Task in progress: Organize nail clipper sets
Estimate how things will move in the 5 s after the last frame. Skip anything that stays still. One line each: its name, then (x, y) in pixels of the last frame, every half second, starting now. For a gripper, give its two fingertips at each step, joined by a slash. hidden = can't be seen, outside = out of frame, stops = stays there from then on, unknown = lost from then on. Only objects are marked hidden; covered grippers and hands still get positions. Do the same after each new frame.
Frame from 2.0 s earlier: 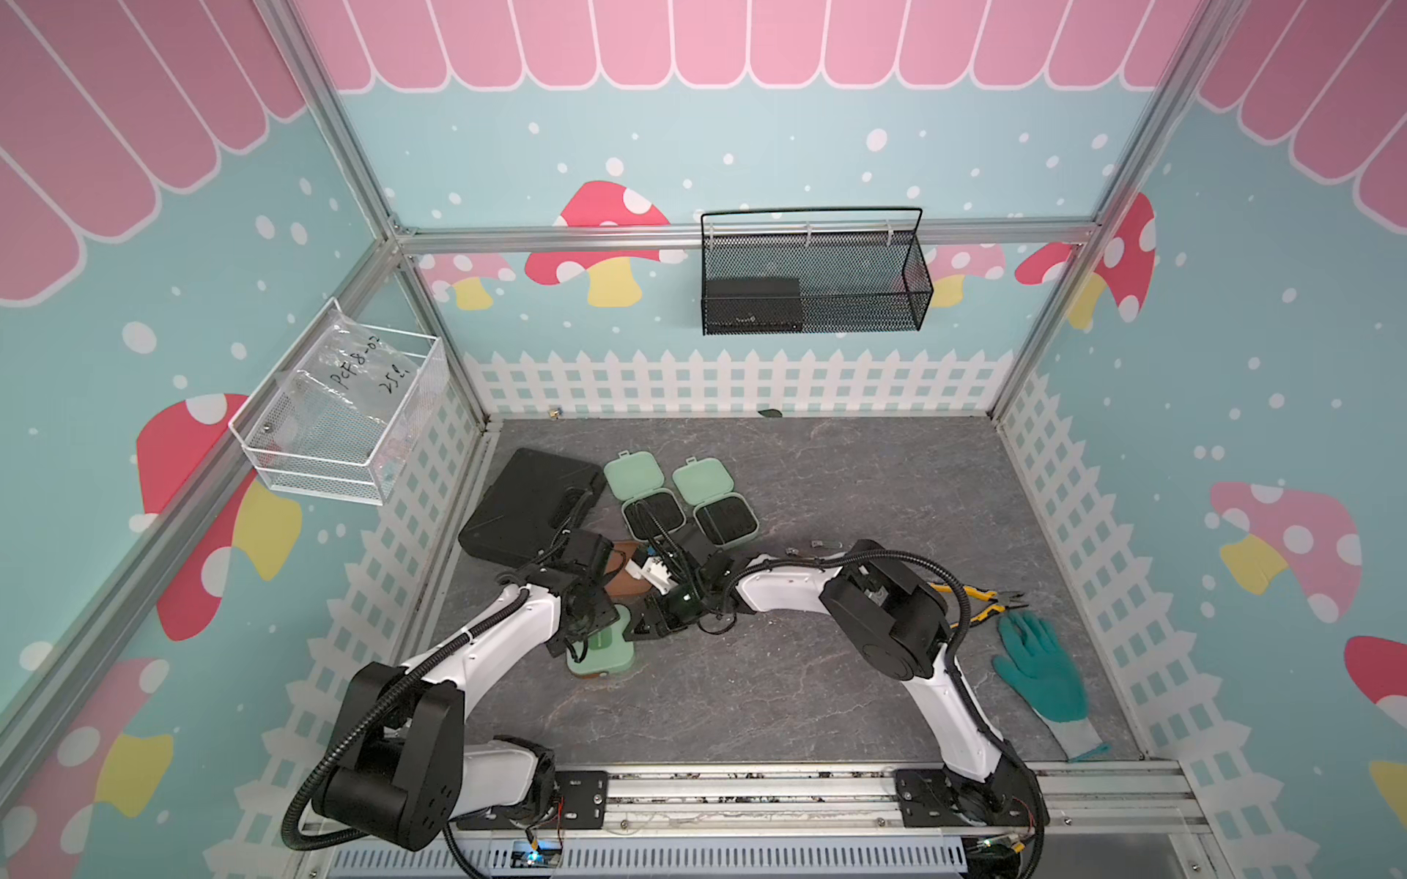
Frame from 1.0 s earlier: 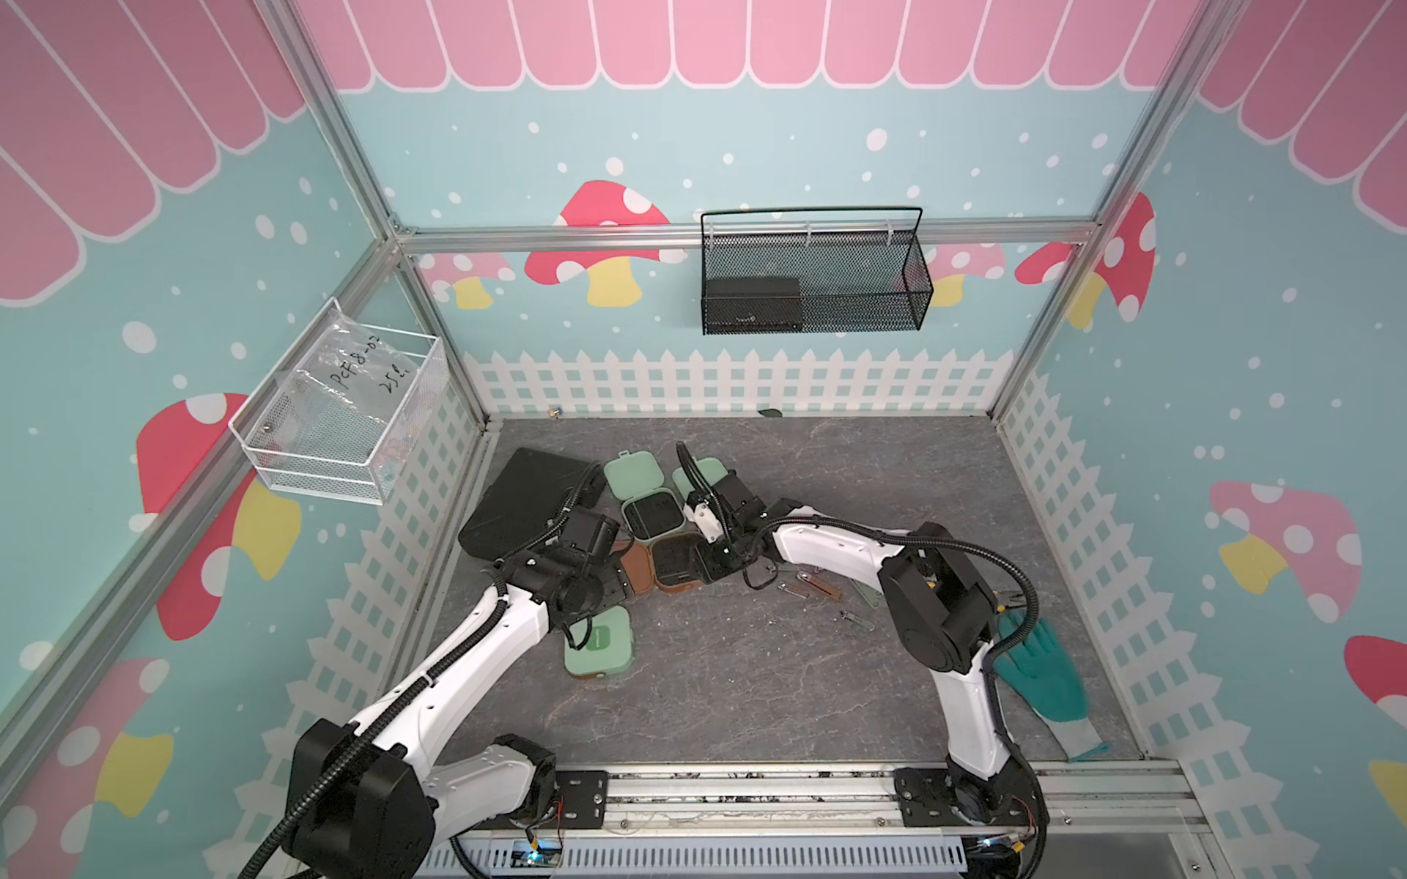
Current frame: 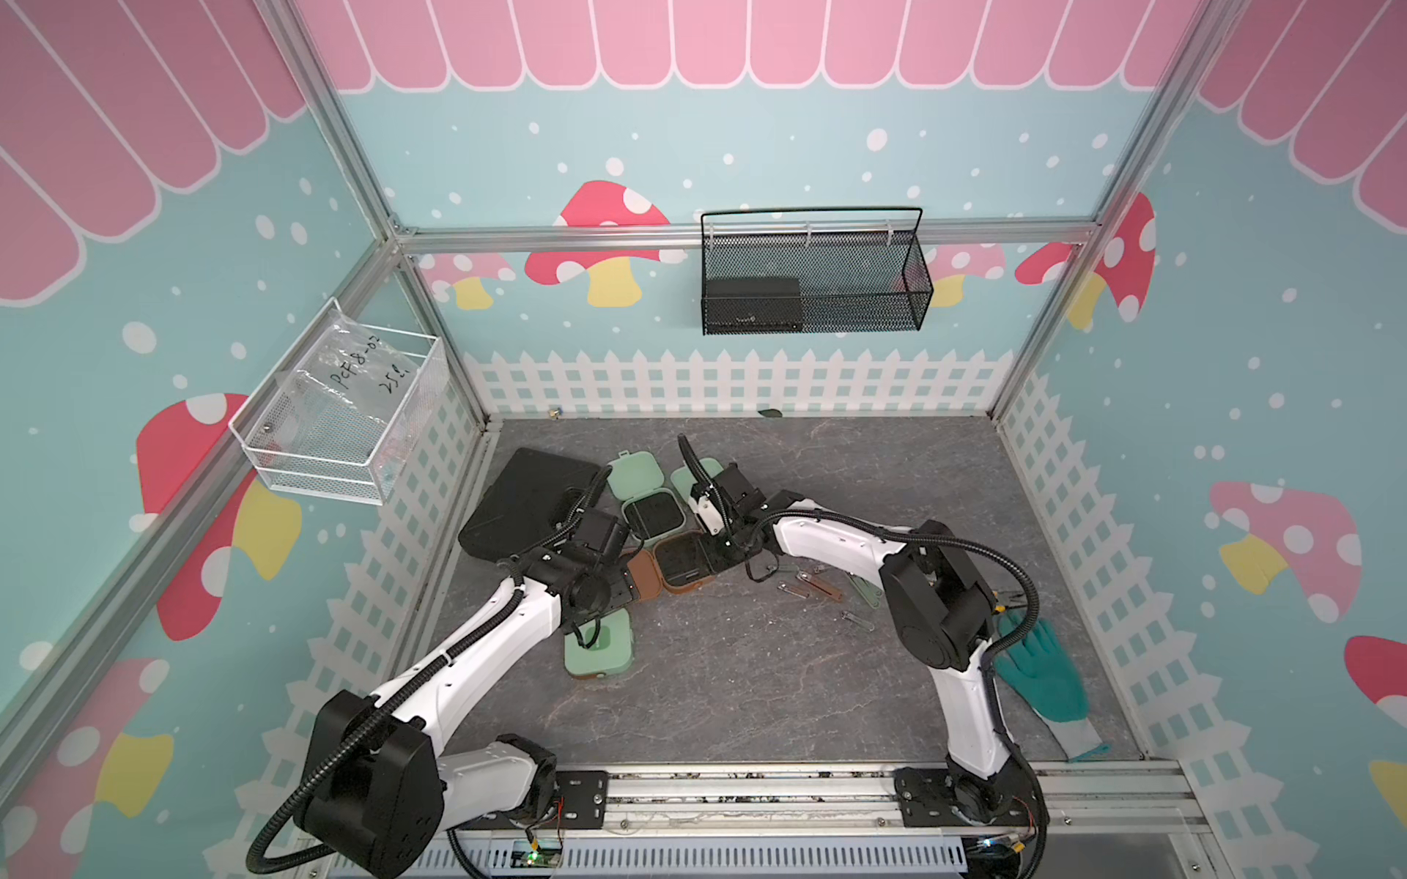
brown nail clipper case: (671, 563) (671, 563) (671, 563) (676, 585) (692, 605) (699, 614) (699, 611) (706, 605) stops
robot's left gripper: (582, 609)/(624, 589) (582, 609)/(623, 588) (582, 610)/(623, 589) (583, 613)/(623, 591) (596, 622)/(634, 600) (601, 635)/(636, 616) (631, 647)/(637, 644) (652, 628)/(654, 627) (656, 600)/(659, 599) (647, 584)/(653, 582) (647, 585)/(652, 583)
robot's right gripper: (698, 560)/(715, 553) (704, 560)/(719, 553) (713, 556)/(720, 553) (726, 568)/(728, 567) (764, 624)/(767, 625) (749, 642)/(752, 643) (732, 599)/(764, 605) (779, 559)/(813, 551) (801, 594)/(831, 581) (807, 585)/(831, 572) (812, 587)/(828, 578)

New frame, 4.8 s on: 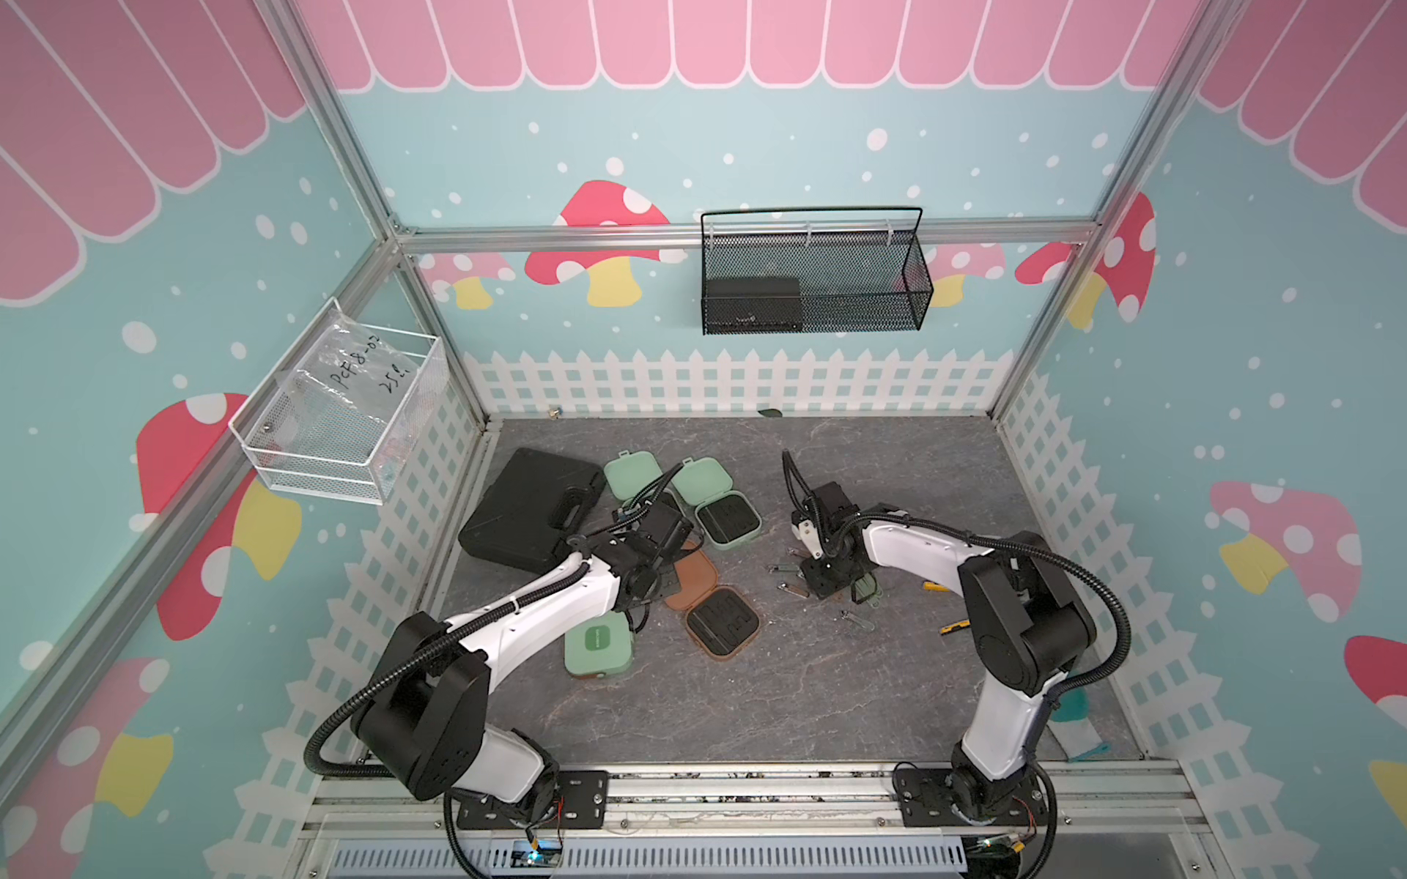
large brown nail clipper: (818, 585) (811, 580) (805, 576) (747, 607) (717, 624) stops
robot's right gripper: (811, 589)/(832, 578) (812, 586)/(820, 581) (795, 578)/(803, 573) (721, 616)/(729, 610) (709, 625)/(717, 620) (711, 620)/(719, 615) (715, 625)/(723, 620) stops

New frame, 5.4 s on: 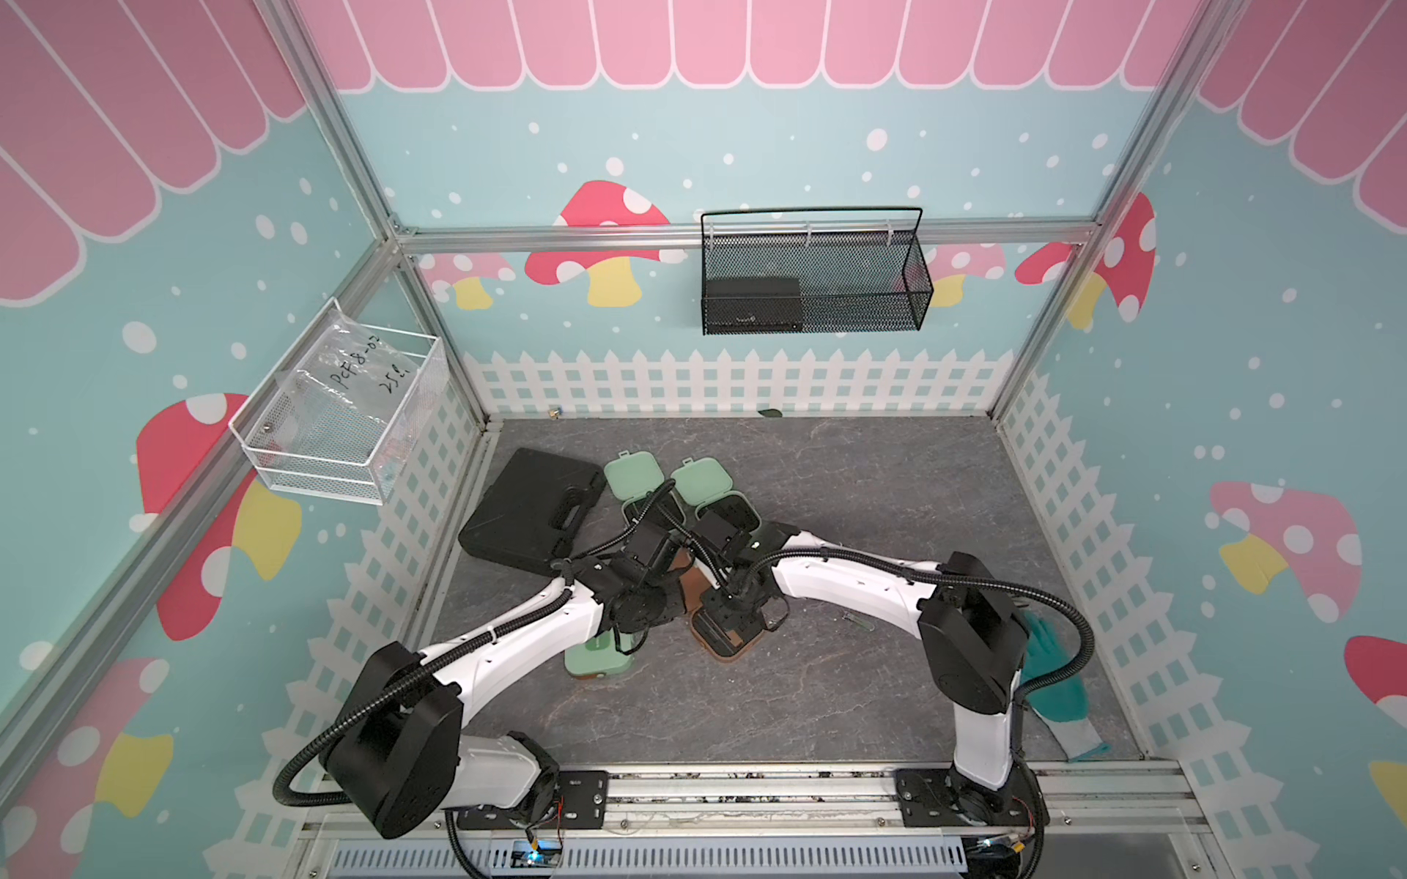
small metal nail clipper: hidden hidden hidden hidden hidden (793, 549) (784, 547) (749, 597) (730, 625) stops
robot's left gripper: (671, 607)/(671, 607) (702, 627)/(702, 627) stops
robot's right gripper: (719, 614)/(736, 602) (779, 572)/(798, 563) (801, 574)/(820, 560) (794, 554)/(808, 540) (797, 556)/(809, 543) (800, 551)/(805, 546) (795, 544)/(800, 541) (735, 626)/(740, 622) (725, 626)/(730, 623) stops

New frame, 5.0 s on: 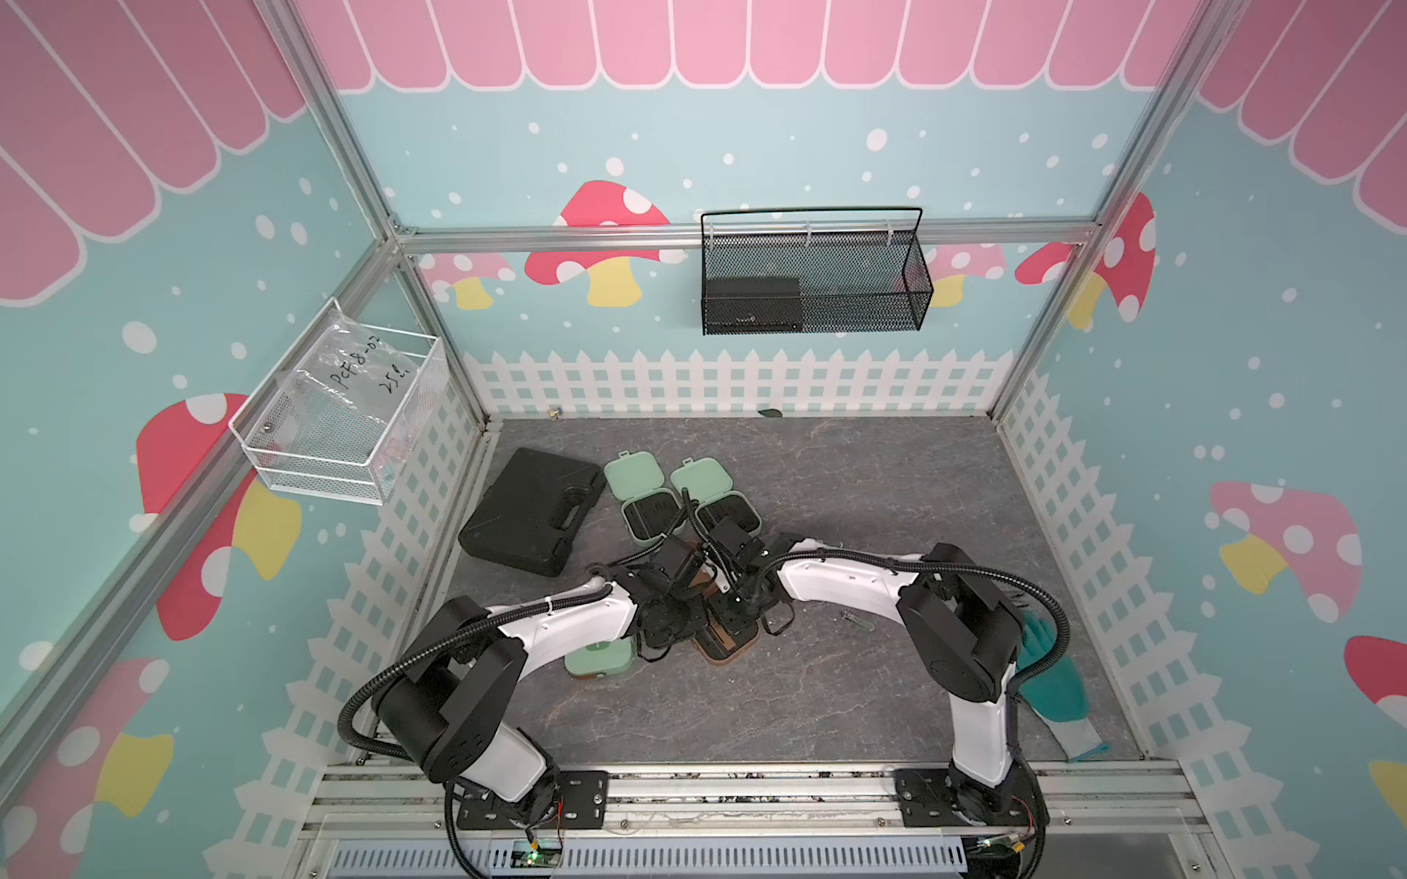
robot's right gripper: (726, 619)/(731, 615) (727, 621)/(732, 618) (727, 623)/(732, 619) (724, 621)/(735, 613) (725, 610)/(737, 601) (714, 597)/(721, 591) (718, 609)/(722, 606) (717, 610)/(722, 607) (717, 610)/(724, 605) (758, 564)/(772, 554) (790, 596)/(806, 580)

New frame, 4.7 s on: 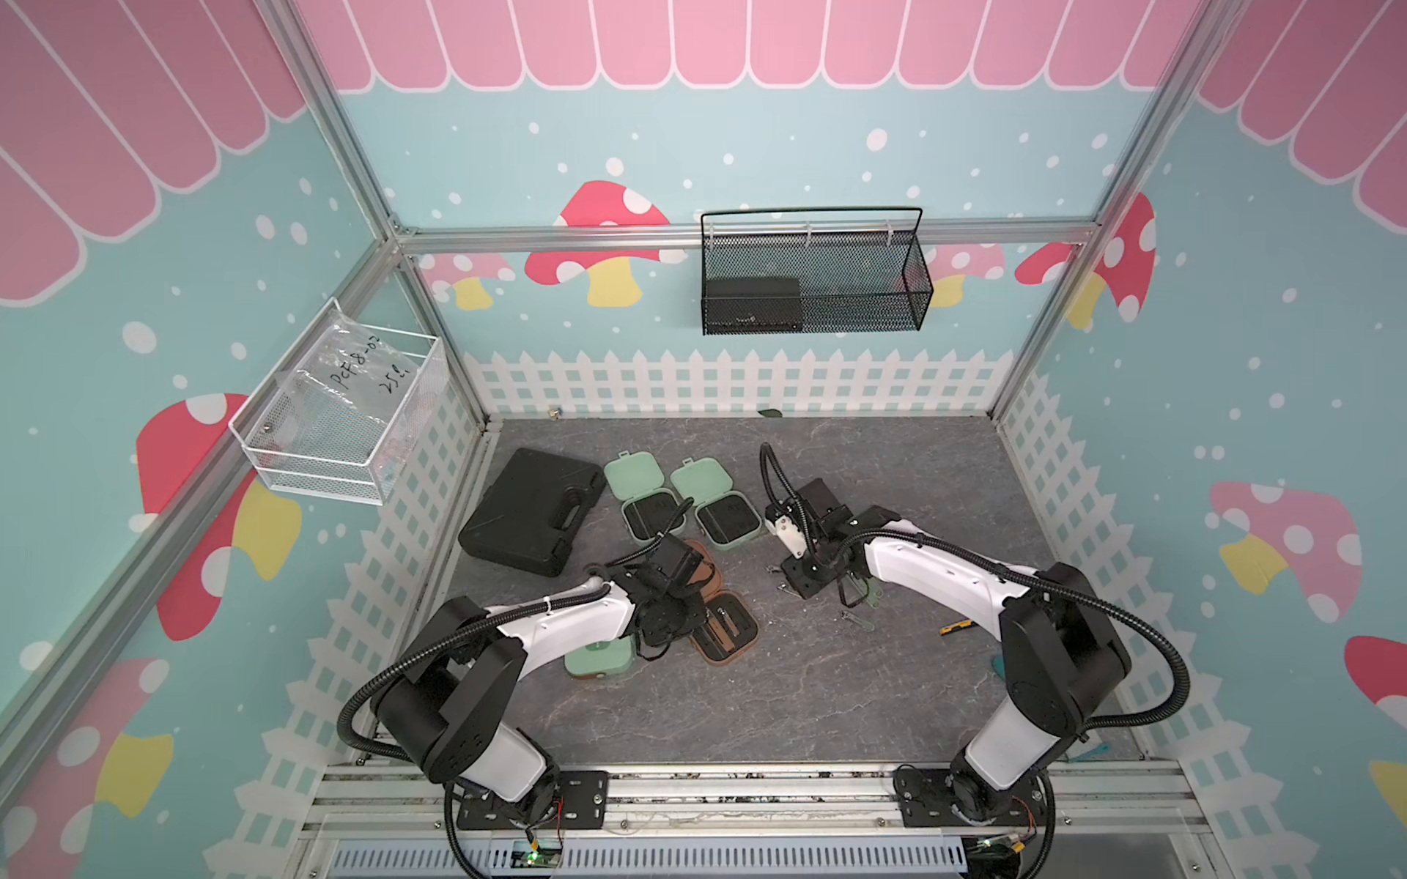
small brown nail clipper: (794, 589) hidden (794, 589) (790, 587) (760, 599) (737, 618) stops
robot's right gripper: (790, 581)/(806, 569) (788, 597)/(803, 581) (786, 590)/(796, 579) (787, 585)/(790, 581) (745, 576)/(750, 572) (731, 604)/(735, 601) (731, 609)/(735, 606) stops

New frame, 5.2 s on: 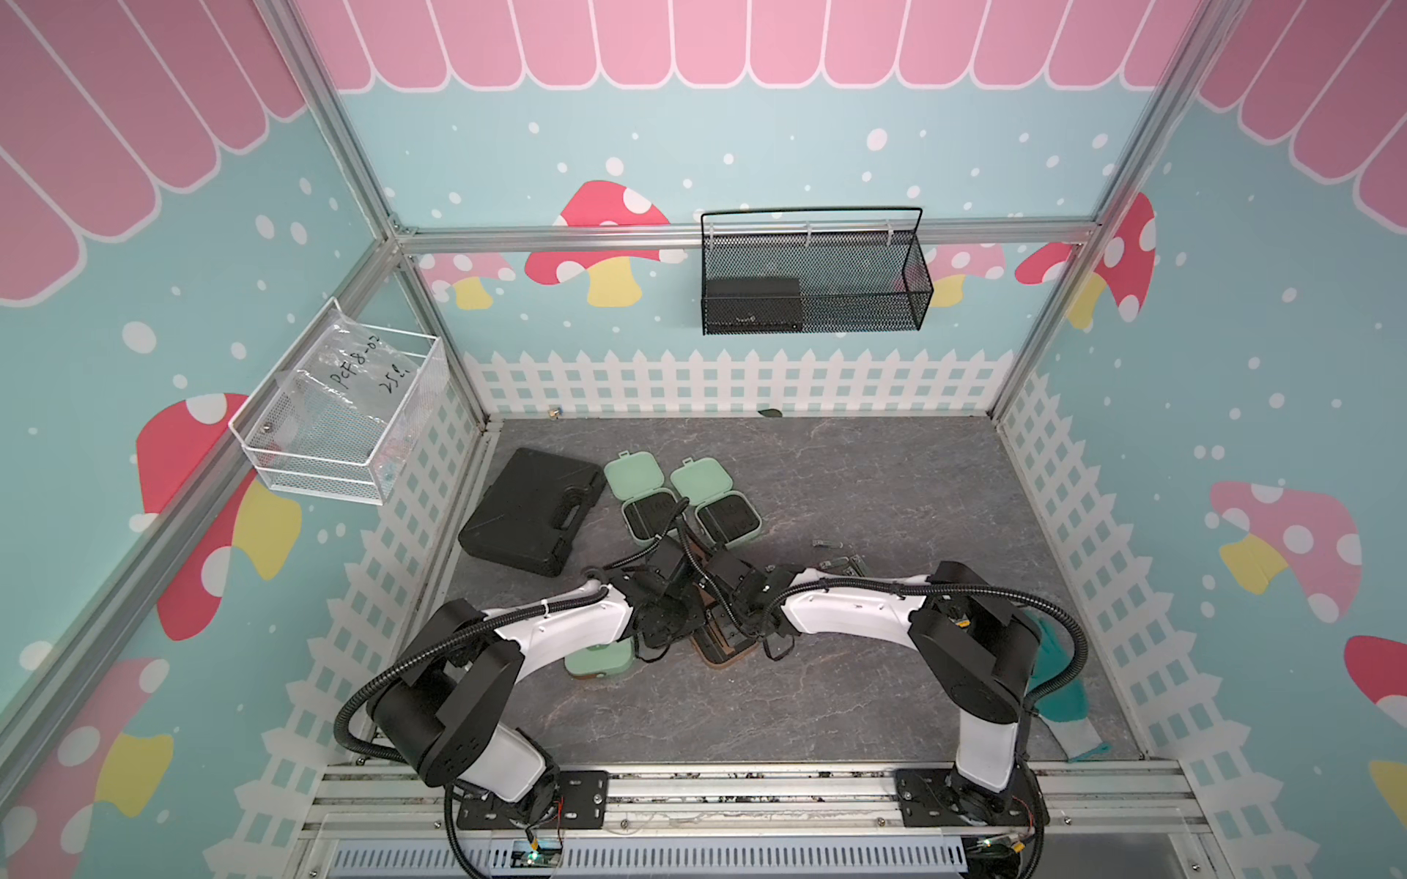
robot's left gripper: (696, 625)/(696, 625) (696, 625)/(696, 625) (696, 625)/(696, 625) (696, 625)/(696, 625) (696, 625)/(696, 625) (696, 625)/(696, 625) (696, 625)/(696, 625) (694, 627)/(694, 627) (694, 627)/(694, 627) (691, 627)/(691, 627) (620, 593)/(660, 571)
robot's right gripper: (734, 616)/(743, 612) (734, 620)/(749, 611) (737, 612)/(746, 606) (722, 592)/(727, 588) (726, 601)/(731, 598) (731, 607)/(735, 605) (731, 608)/(736, 606) (727, 589)/(740, 582) (745, 635)/(762, 626) (751, 630)/(755, 628) (755, 620)/(757, 618)

